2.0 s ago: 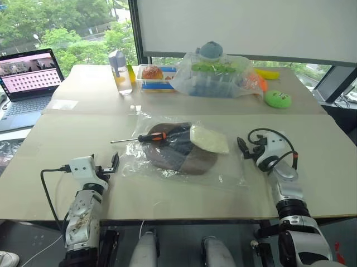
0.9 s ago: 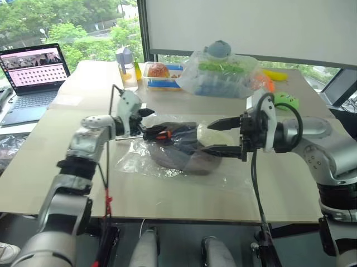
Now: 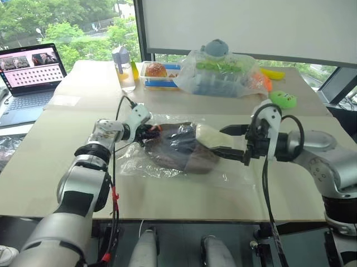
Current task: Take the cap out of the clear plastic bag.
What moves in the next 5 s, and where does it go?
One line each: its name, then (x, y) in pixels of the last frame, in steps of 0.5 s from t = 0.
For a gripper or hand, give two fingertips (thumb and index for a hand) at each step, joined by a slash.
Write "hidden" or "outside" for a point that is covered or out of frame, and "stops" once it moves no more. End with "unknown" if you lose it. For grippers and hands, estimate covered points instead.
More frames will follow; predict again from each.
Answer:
black and orange screwdriver: (142, 136) (65, 116) (54, 147) (52, 153) (44, 156) (44, 156) (45, 155) (41, 157) (42, 157) (43, 157) hidden
small white packet: (215, 139) (215, 139) (218, 139) (216, 138) (210, 138) (208, 132) (225, 115) (297, 113) (305, 128) (313, 143) hidden
clear plastic bag: (186, 150) (184, 149) (186, 149) (185, 149) (180, 149) (180, 149) (180, 149) (178, 149) (178, 149) (178, 149) (181, 149)
left gripper: (156, 127)/(160, 133) (73, 98)/(78, 101) (58, 130)/(65, 133) (57, 133)/(71, 135) (106, 111)/(121, 126) (131, 124)/(141, 148) (132, 120)/(144, 143) (134, 120)/(146, 142) (137, 124)/(148, 145) (139, 128)/(150, 148) (142, 129)/(153, 149)
right gripper: (209, 150)/(219, 131) (202, 147)/(213, 128) (196, 144)/(206, 124) (201, 143)/(211, 123) (200, 141)/(209, 124) (198, 136)/(204, 129) (213, 120)/(219, 115) (273, 115)/(276, 109) (251, 127)/(255, 115) (230, 139)/(234, 120) (193, 169)/(195, 144)

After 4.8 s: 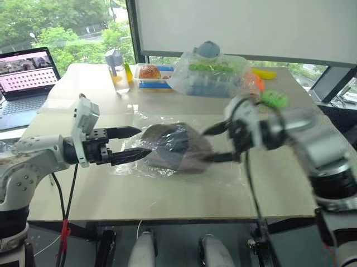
black and orange screwdriver: hidden (51, 152) (51, 152) (51, 152) hidden (44, 154) hidden (44, 154) stops
small white packet: hidden (324, 154) (324, 154) (322, 153) (320, 152) hidden hidden (318, 151) stops
brown cap: (177, 148) (182, 147) (182, 145) (182, 150) (180, 149) (176, 135) stops
clear plastic bag: (179, 149) (185, 149) (186, 148) (184, 153) (180, 150) (177, 133) stops
left gripper: (142, 131)/(152, 151) (143, 127)/(154, 146) (145, 128)/(156, 147) (147, 126)/(159, 146) (151, 123)/(162, 143) (148, 122)/(160, 141) (129, 125)/(143, 142) (111, 132)/(127, 148) (110, 135)/(127, 148) (122, 140)/(134, 146) (143, 146)/(147, 146)
right gripper: (202, 159)/(202, 133) (181, 184)/(185, 160) (186, 172)/(188, 160) (198, 165)/(200, 159) (210, 142)/(214, 136) (204, 108)/(211, 96) (175, 128)/(185, 105) (150, 165)/(156, 147) (158, 157)/(161, 148) (161, 143)/(162, 139) (158, 133)/(159, 130)
human hand: outside outside outside outside outside outside outside outside outside (2, 111)/(17, 107) (1, 100)/(6, 95)

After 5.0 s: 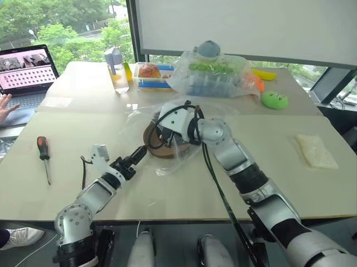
black and orange screwdriver: (44, 154) (49, 152) (52, 151) (45, 155) (50, 152) (40, 159) (42, 156) (44, 154) (42, 155) (45, 154) (45, 154)
small white packet: (316, 151) (320, 154) (324, 156) (316, 151) (322, 155) (312, 149) (316, 151) stops
brown cap: (176, 134) (180, 133) (183, 129) (173, 145) (178, 141) (178, 131) (183, 132) (185, 131) (184, 132) (186, 132) (193, 132)
clear plastic bag: (177, 131) (182, 129) (184, 127) (175, 142) (180, 137) (181, 129) (186, 129) (187, 129) stops
left gripper: (143, 146)/(147, 146) (157, 137)/(161, 139) (160, 133)/(163, 136) (147, 141)/(151, 142) (152, 132)/(155, 133) (148, 125)/(152, 127) (113, 108)/(119, 109) (146, 138)/(150, 139) (162, 133)/(166, 135) (161, 137)/(165, 140) (166, 137)/(169, 139)
right gripper: (158, 133)/(159, 130) (155, 128)/(156, 125) (155, 126)/(156, 122) (160, 144)/(161, 140) (161, 140)/(162, 136) (162, 126)/(163, 122) (161, 125)/(162, 121) (165, 123)/(166, 120) (164, 127)/(165, 123) stops
human hand: (1, 100)/(6, 95) (5, 103)/(20, 95) (7, 101)/(18, 96) (2, 117)/(14, 112) (5, 108)/(21, 110) (0, 118)/(6, 116) outside outside outside outside outside

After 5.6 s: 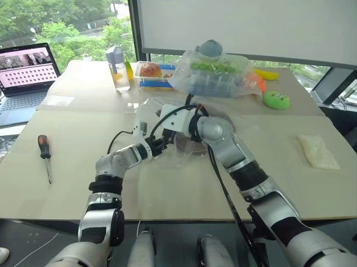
black and orange screwdriver: (45, 154) (43, 154) (42, 155) (41, 156) (38, 157) (45, 154) (45, 154) (42, 155) (44, 155) (48, 153) (49, 151)
small white packet: (318, 152) (317, 151) (316, 151) (315, 150) (312, 149) (318, 152) (318, 152) (318, 152) (319, 153) (323, 155) (325, 156)
brown cap: (201, 131) (180, 134) (153, 137) (123, 140) (83, 85) (86, 53) (108, 121) (107, 121) (108, 121) (112, 120) (114, 120)
clear plastic bag: (189, 131) (187, 132) (184, 132) (182, 133) (181, 132) (184, 132) (186, 134) (185, 134) (185, 135) (188, 135) (190, 135)
left gripper: (172, 137)/(175, 139) (147, 138)/(149, 140) (117, 140)/(118, 142) (85, 141)/(86, 144) (8, 78)/(9, 85) (43, 57)/(46, 58) (77, 141)/(83, 142) (101, 102)/(107, 102) (107, 83)/(113, 82) (88, 91)/(104, 86) (80, 106)/(105, 101)
right gripper: (161, 126)/(162, 122) (160, 126)/(161, 123) (159, 127)/(160, 124) (158, 128)/(160, 125) (162, 127)/(163, 123) (165, 125)/(166, 122) (173, 125)/(174, 121) (161, 123)/(165, 116) (167, 113)/(173, 101) (210, 93)/(225, 88) (237, 99)/(259, 100)

